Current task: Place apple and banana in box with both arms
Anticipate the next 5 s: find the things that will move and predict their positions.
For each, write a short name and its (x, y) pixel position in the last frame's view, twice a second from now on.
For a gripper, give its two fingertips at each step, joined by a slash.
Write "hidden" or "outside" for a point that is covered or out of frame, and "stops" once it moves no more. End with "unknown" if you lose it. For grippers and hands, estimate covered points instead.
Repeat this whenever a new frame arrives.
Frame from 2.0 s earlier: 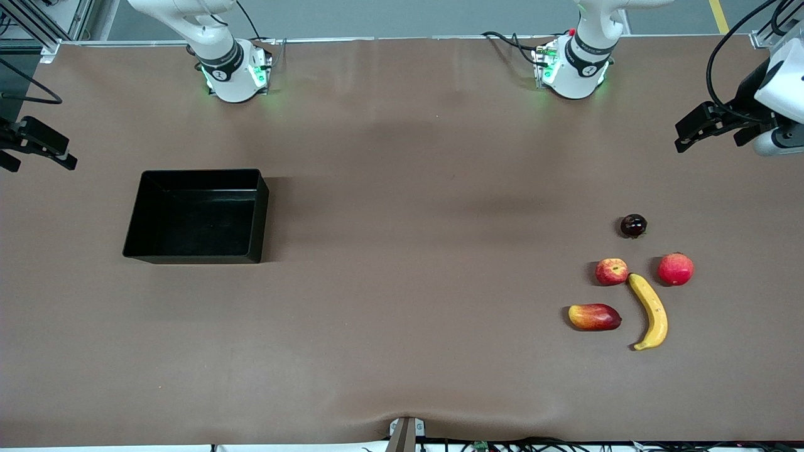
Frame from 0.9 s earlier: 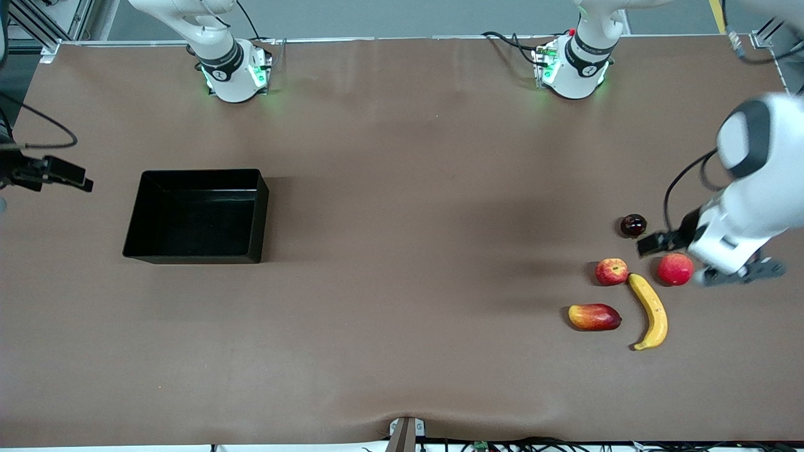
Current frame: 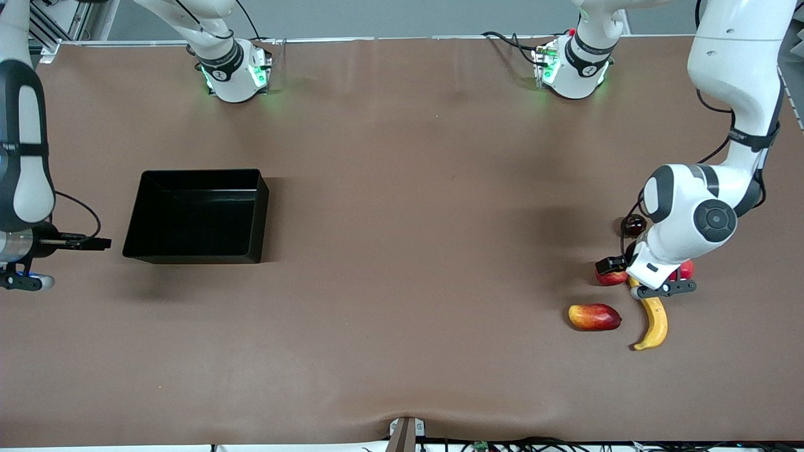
black box: (196, 216) (196, 216) (194, 215) (188, 208) (205, 201) (256, 201) (323, 211) (369, 222) (394, 229) (420, 237) (420, 237)
red-yellow apple: (612, 271) (612, 272) (627, 275) (647, 272) (642, 267) (622, 259) (603, 254) (572, 246) (534, 235) (496, 223) hidden
robot's left gripper: (602, 273)/(635, 268) (600, 276)/(623, 272) (613, 282)/(638, 278) (632, 273)/(661, 269) (636, 264)/(666, 259) (610, 260)/(641, 254) (587, 254)/(619, 249) (554, 248)/(585, 245) (546, 247)/(577, 244) (480, 225)/(509, 220) (450, 225)/(477, 221)
robot's right gripper: (71, 238)/(106, 243) (112, 230)/(137, 233) (131, 227)/(133, 227) (128, 221)/(129, 221) (128, 216)/(130, 216) (185, 220)/(187, 220) (258, 225)/(260, 225) (321, 235)/(323, 235) (349, 243)/(351, 243) (355, 242)/(365, 242) (330, 233)/(363, 234)

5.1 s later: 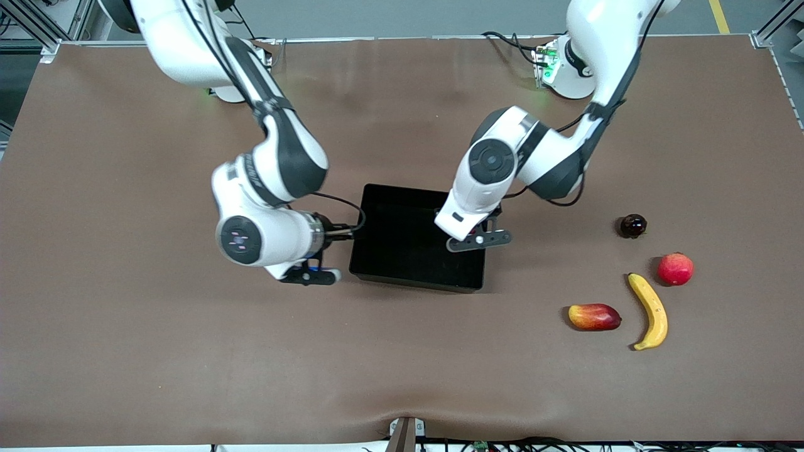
robot's left gripper: (448, 225)/(474, 221) (431, 223)/(455, 221) (426, 230)/(459, 226) (512, 256)/(552, 251) (601, 296)/(638, 289) (618, 317)/(654, 312) (633, 323)/(668, 316) (642, 330)/(667, 326) (654, 336)/(658, 336) (649, 327)/(650, 327) (619, 311)/(620, 311)
robot's right gripper: (324, 231)/(359, 231) (267, 228)/(304, 231) (178, 202)/(214, 210) (80, 187)/(128, 189) (27, 188)/(78, 188) (19, 172)/(72, 169) outside/(38, 168) (23, 164)/(75, 166) (9, 162)/(62, 165) stops

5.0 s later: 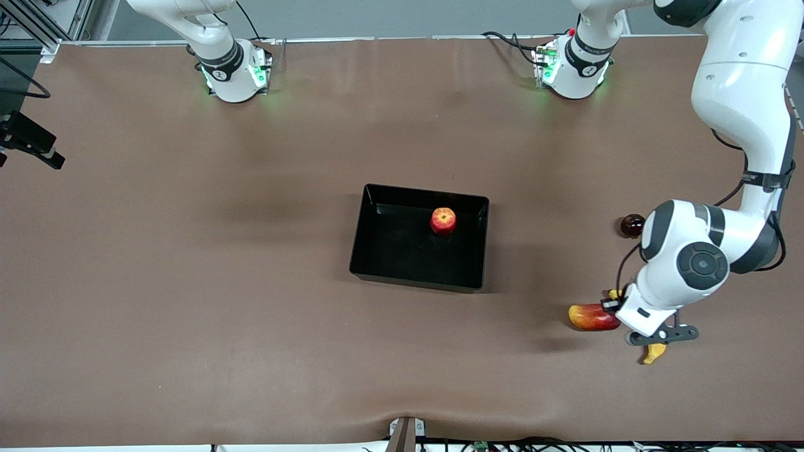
robot's left gripper: (619, 311)/(620, 311) (578, 294)/(578, 294) (529, 281)/(529, 281) (492, 270)/(492, 269) (467, 255)/(468, 255) (479, 249)/(479, 249) (461, 241)/(462, 241) (455, 239)/(455, 239) (464, 251)/(464, 251) (522, 277)/(522, 277) (613, 302)/(620, 298)

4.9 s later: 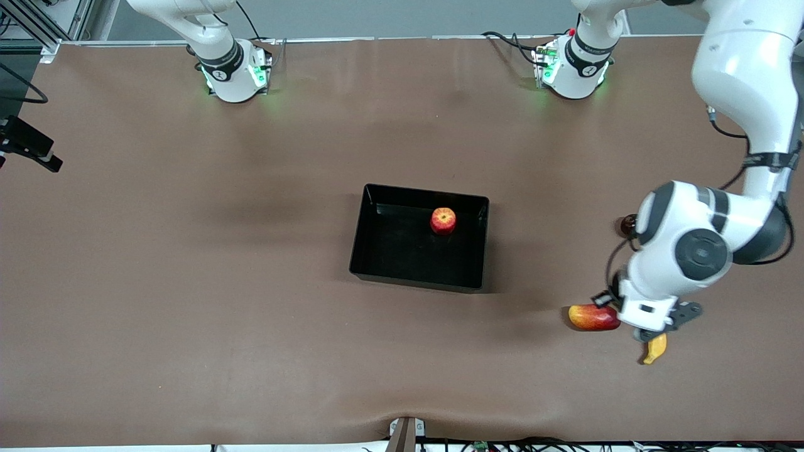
yellow banana: (646, 323) (646, 323) (649, 323) (642, 320) (570, 291) (498, 262) (454, 246) (431, 240) (408, 234) (408, 242) (408, 242)
robot's left gripper: (606, 298)/(609, 297) (637, 323)/(660, 307) (643, 330)/(664, 313) (654, 330)/(665, 323) (635, 313)/(648, 307) (518, 277)/(531, 270) (438, 242)/(450, 236) (416, 247)/(428, 240) (404, 237)/(415, 232) (409, 259)/(438, 249) (518, 266)/(562, 252)

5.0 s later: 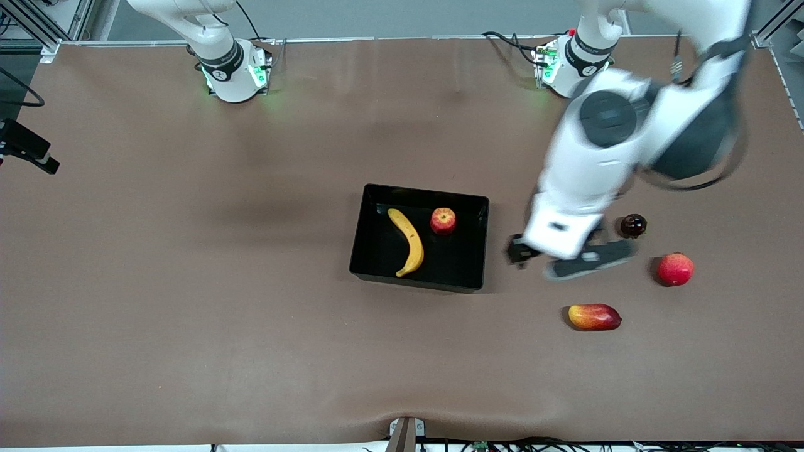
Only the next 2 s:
robot's left gripper: (518, 266)/(562, 252) (638, 232)/(689, 224) (702, 191)/(756, 184) (716, 153)/(775, 149) (726, 124)/(787, 119)

